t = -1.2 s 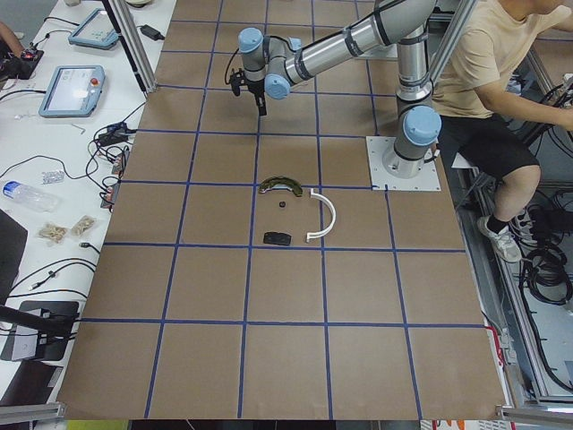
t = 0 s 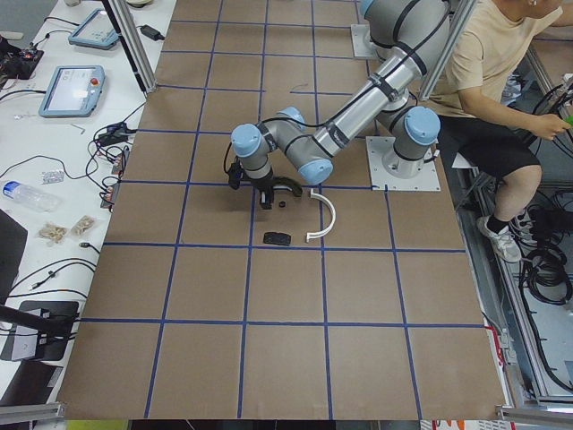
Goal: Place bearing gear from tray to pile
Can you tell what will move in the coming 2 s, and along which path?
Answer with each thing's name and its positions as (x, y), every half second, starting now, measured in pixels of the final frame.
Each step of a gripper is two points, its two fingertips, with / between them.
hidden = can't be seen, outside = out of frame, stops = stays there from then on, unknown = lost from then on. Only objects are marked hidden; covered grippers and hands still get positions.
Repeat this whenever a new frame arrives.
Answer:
small black bearing gear: (267, 207) (270, 211) (273, 214) stops
robot's left gripper: (271, 203)/(272, 195) (273, 217)/(273, 205) (264, 170)/(265, 149) (268, 73)/(268, 57) (256, 61)/(260, 44)

